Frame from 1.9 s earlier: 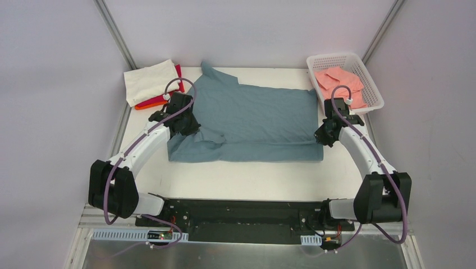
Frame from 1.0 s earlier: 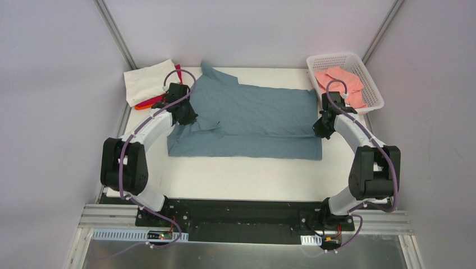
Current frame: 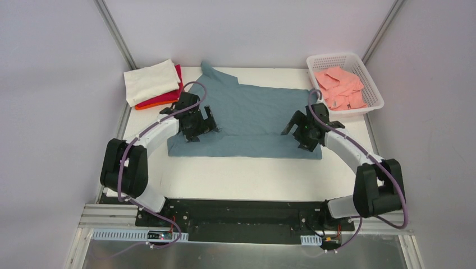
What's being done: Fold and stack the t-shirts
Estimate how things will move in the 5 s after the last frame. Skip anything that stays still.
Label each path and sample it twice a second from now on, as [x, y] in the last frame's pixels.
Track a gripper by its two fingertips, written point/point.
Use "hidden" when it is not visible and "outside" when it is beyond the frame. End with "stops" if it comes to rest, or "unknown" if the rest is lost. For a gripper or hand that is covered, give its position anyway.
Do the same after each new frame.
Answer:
blue-grey t-shirt: [242, 120] [242, 120] [242, 120] [242, 120] [242, 120] [243, 119] [244, 119] [244, 119] [244, 121] [239, 140] [236, 147]
robot's left gripper: [199, 138]/[217, 130] [204, 135]/[221, 127] [206, 117]/[224, 111] [204, 108]/[222, 104] [197, 134]/[215, 127] [200, 117]/[218, 110] [203, 90]/[221, 84] [194, 124]/[213, 117] [189, 146]/[207, 136] [182, 170]/[198, 157] [178, 174]/[196, 161]
robot's right gripper: [283, 133]/[299, 145] [279, 138]/[295, 149] [280, 139]/[296, 149] [281, 139]/[297, 149] [281, 139]/[297, 149] [281, 139]/[298, 149] [281, 139]/[299, 149] [285, 135]/[303, 145] [287, 143]/[305, 153] [293, 170]/[309, 185] [294, 172]/[310, 188]

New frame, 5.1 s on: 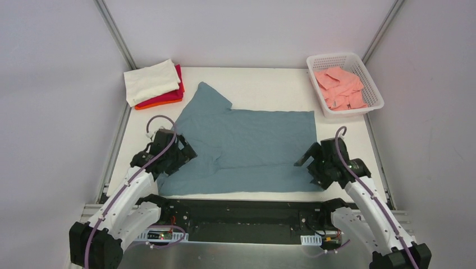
blue-grey t-shirt: [236, 148] [237, 148] [237, 148] [237, 148] [237, 148] [237, 148] [237, 148] [237, 148] [237, 149] [239, 156] [239, 161]
robot's left gripper: [178, 167]/[196, 154] [187, 91]/[206, 82] [191, 82]/[206, 76] [197, 89]/[207, 85] [206, 89]/[206, 88] [207, 89]/[207, 89] [208, 91]/[208, 91] [210, 88]/[210, 88] [209, 95]/[209, 95] [206, 120]/[206, 120] [189, 131]/[189, 131]
robot's right gripper: [296, 164]/[312, 180] [303, 119]/[321, 132] [296, 99]/[313, 111] [298, 101]/[314, 112] [300, 101]/[316, 112] [301, 104]/[316, 113] [304, 110]/[315, 116] [310, 115]/[312, 116] [310, 121]/[310, 121] [310, 128]/[311, 128] [314, 131]/[315, 131]

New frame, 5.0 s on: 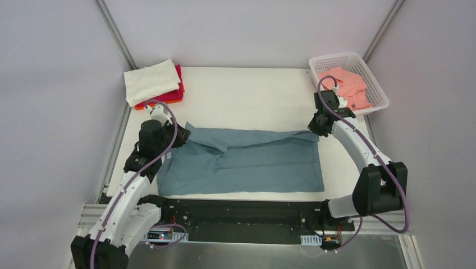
blue-grey t-shirt: [239, 161] [239, 163] [240, 163] [240, 163] [240, 164] [239, 167] [239, 167] [240, 166] [259, 138] [257, 130] [256, 127]
robot's left gripper: [189, 131]/[189, 131] [185, 144]/[185, 144] [187, 161]/[187, 161] [174, 167]/[187, 156] [195, 159]/[213, 151] [207, 185]/[225, 183] [204, 183]/[222, 180] [192, 162]/[211, 152] [236, 93]/[250, 83] [250, 82]/[258, 69] [250, 85]/[260, 73]
robot's right gripper: [314, 131]/[315, 131] [317, 135]/[317, 135] [318, 143]/[319, 144] [314, 141]/[333, 154] [284, 138]/[301, 149] [282, 140]/[300, 150] [285, 139]/[303, 149] [279, 140]/[296, 150] [269, 167]/[287, 174] [250, 179]/[269, 181] [251, 167]/[271, 168]

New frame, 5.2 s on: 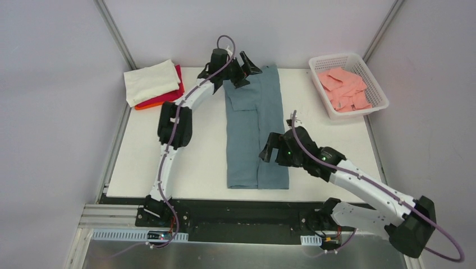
blue-grey t-shirt: [256, 127] [256, 127] [256, 127] [256, 127] [255, 129] [252, 133] [251, 118] [251, 115] stops
robot's left gripper: [251, 81]/[262, 71] [232, 157]/[250, 154] [226, 178]/[238, 174] [229, 183]/[235, 181] [233, 185]/[233, 185] [227, 192]/[227, 192] [232, 144]/[232, 143] [231, 125]/[231, 125] [229, 120]/[230, 120] [221, 119]/[235, 113] [211, 127]/[228, 119]
robot's right gripper: [260, 155]/[280, 159] [279, 167]/[298, 176] [278, 180]/[294, 188] [278, 183]/[291, 190] [284, 188]/[284, 188] [281, 192]/[281, 192] [277, 148]/[277, 148] [277, 122]/[277, 122] [276, 116]/[276, 116] [270, 110]/[284, 118] [275, 119]/[291, 130]

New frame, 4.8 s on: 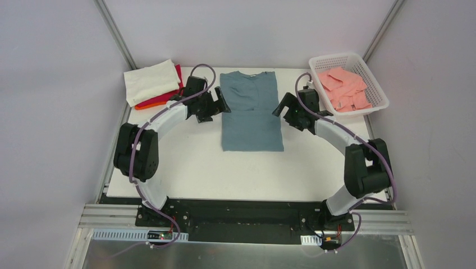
blue-grey t-shirt: [251, 112] [251, 112] [251, 112] [251, 112] [251, 113] [249, 132] [248, 149] [248, 148] [248, 146] [249, 144] [249, 142]
robot's left gripper: [214, 119]/[230, 111] [214, 146]/[229, 139] [221, 148]/[226, 145] [227, 148]/[227, 148] [226, 148]/[227, 148] [217, 159]/[217, 159] [210, 160]/[211, 160] [212, 139]/[212, 139] [215, 122]/[215, 122] [220, 116]/[220, 116] [223, 117]/[225, 116]
robot's right gripper: [274, 113]/[289, 123] [276, 138]/[291, 150] [277, 142]/[292, 154] [279, 145]/[286, 152] [281, 149]/[281, 149] [277, 167]/[277, 167] [278, 173]/[278, 173] [284, 150]/[284, 150] [286, 134]/[286, 135] [285, 128]/[285, 128] [283, 127]/[284, 128]

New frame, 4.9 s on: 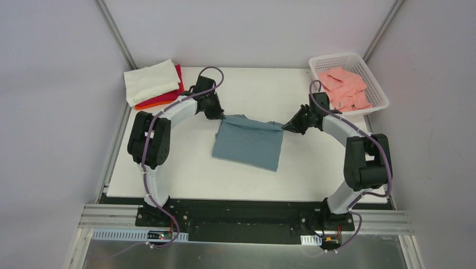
blue-grey t-shirt: [249, 142] [249, 142] [249, 142] [249, 142] [250, 143] [250, 143] [252, 143] [251, 140] [216, 102] [179, 72] [176, 64]
robot's left gripper: [224, 116]/[224, 116] [215, 111]/[232, 103] [231, 116]/[246, 109] [231, 117]/[246, 110] [222, 116]/[238, 110] [214, 132]/[231, 127] [226, 136]/[237, 133] [231, 131]/[232, 131] [201, 87]/[201, 87] [167, 55]/[168, 55] [168, 48]/[169, 48]
robot's right gripper: [283, 127]/[284, 127] [280, 110]/[291, 124] [267, 111]/[277, 125] [267, 111]/[277, 125] [279, 109]/[292, 122] [293, 132]/[308, 145] [296, 135]/[311, 148] [298, 138]/[314, 150] stops

